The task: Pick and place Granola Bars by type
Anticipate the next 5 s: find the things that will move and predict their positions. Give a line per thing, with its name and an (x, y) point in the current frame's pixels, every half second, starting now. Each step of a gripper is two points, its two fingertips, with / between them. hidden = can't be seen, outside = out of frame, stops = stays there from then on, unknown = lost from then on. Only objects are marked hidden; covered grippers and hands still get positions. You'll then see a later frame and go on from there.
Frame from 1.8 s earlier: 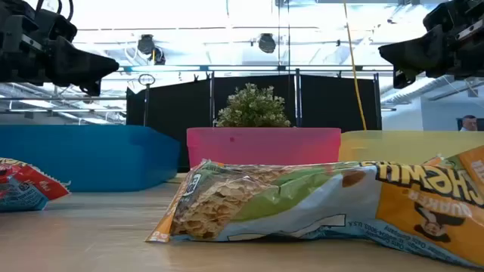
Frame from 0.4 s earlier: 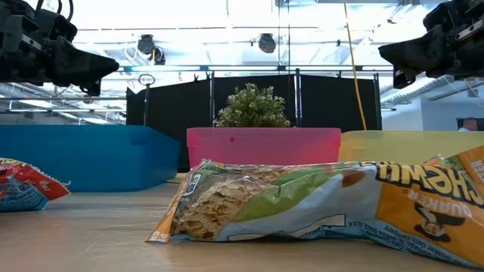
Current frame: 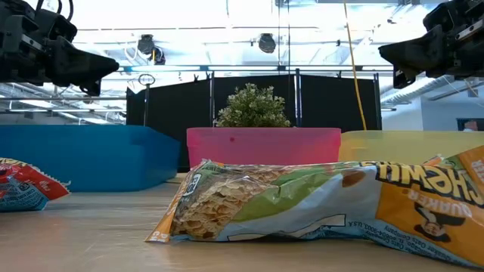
robot's left gripper: (117, 66)/(114, 63) (117, 66)/(114, 63) (117, 66)/(114, 63) (117, 66)/(114, 63) (117, 66)/(114, 63) (117, 66)/(114, 63) (117, 66)/(114, 63) (115, 64)/(112, 61) (114, 29)/(104, 20) (106, 32)/outside (54, 124)/outside

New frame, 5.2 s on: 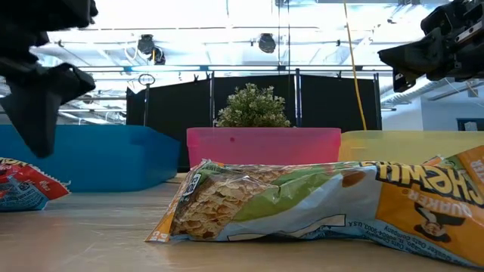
red and white granola bar: (19, 187) (20, 186) (22, 173) (47, 96) (87, 37) hidden hidden hidden hidden hidden hidden
robot's left gripper: (44, 153)/outside (6, 197)/outside outside (40, 52)/(26, 46) (95, 99)/(92, 98) (97, 151)/(95, 152) (120, 132)/(101, 134) outside (125, 51)/(125, 51) (128, 36)/(128, 36) (128, 39)/(128, 39)
robot's right gripper: (384, 72)/(384, 72) (384, 73)/(384, 73) (384, 73)/(384, 73) (384, 73)/(384, 73) (384, 73)/(384, 73) (384, 68)/(384, 68) (383, 65)/(383, 65) (383, 67)/(383, 67) (378, 64)/(378, 64) (368, 50)/(368, 50) (431, 63)/(431, 63)

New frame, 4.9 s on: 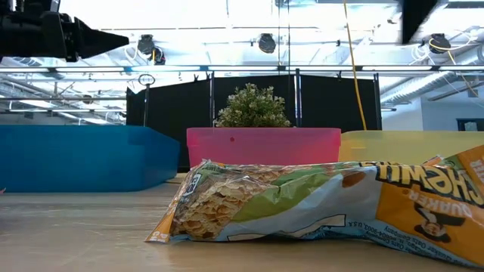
blue and orange granola bar: hidden hidden hidden hidden (463, 113) (403, 97) hidden hidden hidden hidden hidden
robot's right gripper: (415, 54)/(415, 54) (456, 103)/(465, 105) outside outside outside (404, 99)/(402, 99) (408, 161)/(405, 161) (410, 159)/(401, 157) (384, 74)/(379, 78) (375, 36)/(375, 36) (387, 19)/(387, 19)

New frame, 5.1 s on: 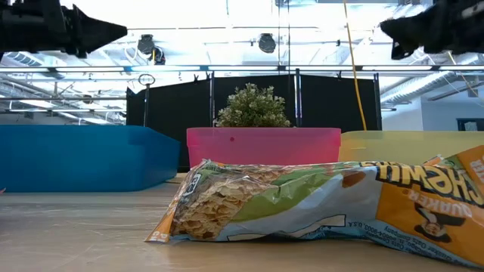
red and white granola bar: (2, 191) (2, 191) (2, 191) (2, 191) (2, 191) hidden (2, 164) (23, 20) (108, 29) (130, 118) hidden
robot's left gripper: (127, 31)/(127, 30) (134, 14)/(132, 13) outside outside outside outside outside outside (119, 31)/(117, 30) (128, 128)/(127, 128) (113, 152)/(111, 152)
robot's right gripper: (384, 27)/(384, 27) (382, 54)/(382, 54) (383, 35)/(383, 35) (383, 34)/(383, 34) (383, 33)/(383, 33) (383, 33)/(383, 33) (383, 32)/(383, 32) (383, 32)/(383, 32) (384, 30)/(384, 30) (383, 35)/(383, 35) (383, 35)/(383, 35)

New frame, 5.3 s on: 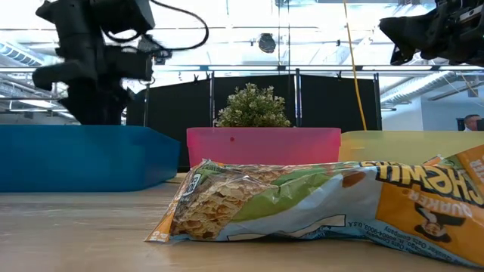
robot's left gripper: (119, 147)/(108, 147) (147, 26)/(142, 22) (125, 64)/(125, 64) (111, 58)/(110, 58) (116, 57)/(115, 56) (116, 64)/(115, 64) (117, 67)/(114, 67) (116, 73)/(113, 73) stops
robot's right gripper: (383, 35)/(383, 35) (382, 37)/(382, 37) (382, 38)/(382, 38) (369, 47)/(369, 47) (331, 8)/(331, 8) outside outside outside outside outside (375, 103)/(373, 104)

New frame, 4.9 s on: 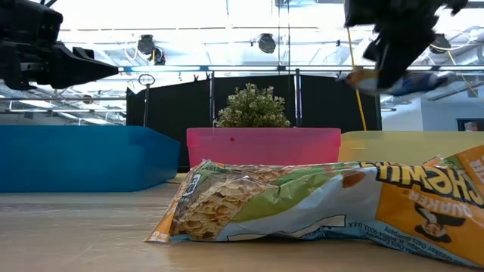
robot's left gripper: (117, 70)/(115, 70) (123, 70)/(122, 69) (123, 70)/(122, 69) (123, 70)/(122, 70) (123, 71)/(122, 70) (123, 74)/(122, 73) (124, 54)/(123, 53) (125, 22)/(123, 20) outside outside outside
robot's right gripper: (383, 92)/(380, 94) (383, 149)/(380, 148) (406, 180)/(396, 176) (391, 144)/(380, 139) (360, 42)/(358, 44) (375, 32)/(375, 32) (377, 35)/(377, 35) (377, 37)/(377, 37) (377, 48)/(377, 48) stops

